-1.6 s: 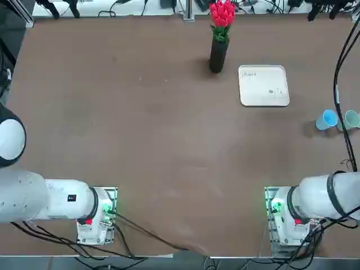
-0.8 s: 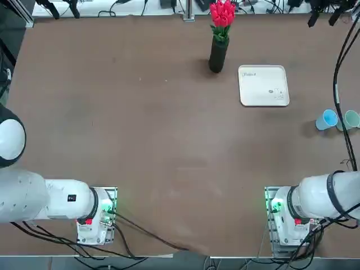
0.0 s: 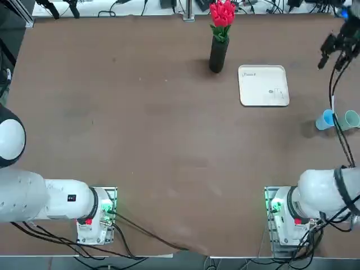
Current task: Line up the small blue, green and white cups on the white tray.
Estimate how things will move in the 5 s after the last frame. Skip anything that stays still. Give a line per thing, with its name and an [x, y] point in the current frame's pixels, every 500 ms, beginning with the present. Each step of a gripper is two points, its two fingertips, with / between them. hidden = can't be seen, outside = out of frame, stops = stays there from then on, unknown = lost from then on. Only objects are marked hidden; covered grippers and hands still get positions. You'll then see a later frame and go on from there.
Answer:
small blue cup: [326, 120] [326, 120] [326, 120] [326, 120] [326, 121] [326, 121] [318, 99] [302, 78] [271, 77] [253, 78] [252, 79]
right gripper: [319, 68]/[337, 71] [317, 87]/[333, 90] [315, 105]/[329, 108] [313, 116]/[327, 119] [316, 119]/[323, 121] [318, 118]/[322, 120] [310, 97]/[314, 98] [294, 76]/[298, 76] [264, 75]/[268, 75] [246, 76]/[251, 75] [245, 77]/[249, 76]

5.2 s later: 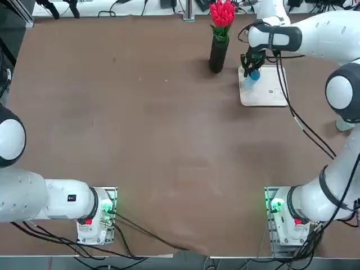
right gripper: [245, 76]/[249, 76] [241, 75]/[250, 77] [244, 56]/[258, 61] [276, 51]/[292, 58] [316, 65]/[326, 74] [356, 79]/[359, 90] [350, 92]/[357, 107] [346, 102]/[355, 118] [344, 108]/[351, 121] [343, 112]/[348, 120] [343, 111]/[346, 116]

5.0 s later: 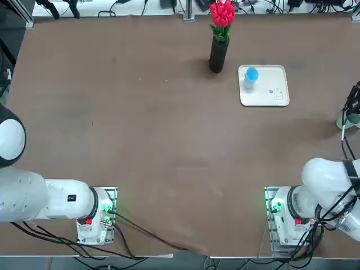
small green cup: [348, 120] [328, 86] [285, 73] [271, 76] [267, 78] stops
right gripper: [343, 111]/[346, 116] [322, 78]/[328, 81] [280, 65]/[283, 68] [267, 67]/[270, 72] [263, 69]/[265, 74] [262, 68]/[265, 75] [267, 57]/[272, 69] [282, 49]/[289, 65] [325, 58]/[334, 74] [351, 73]/[359, 89] outside

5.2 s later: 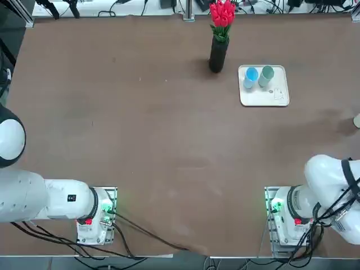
small white cup: [359, 121] [359, 121] [359, 122] [353, 101] [338, 81] [300, 69] [285, 71] [284, 76] stops
right gripper: outside outside outside outside [332, 71]/[337, 74] [295, 59]/[298, 63] [282, 62]/[285, 66] [281, 66]/[283, 71] [281, 67]/[284, 73] [289, 56]/[295, 65] [297, 44]/[306, 57]

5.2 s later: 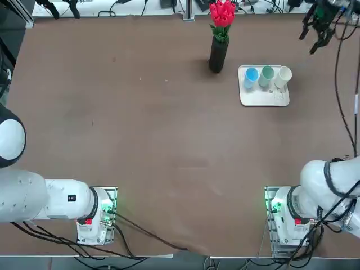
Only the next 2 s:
right gripper: [300, 39]/[311, 53] [314, 32]/[331, 42] [315, 27]/[334, 33] [312, 22]/[331, 25] [310, 20]/[330, 21]

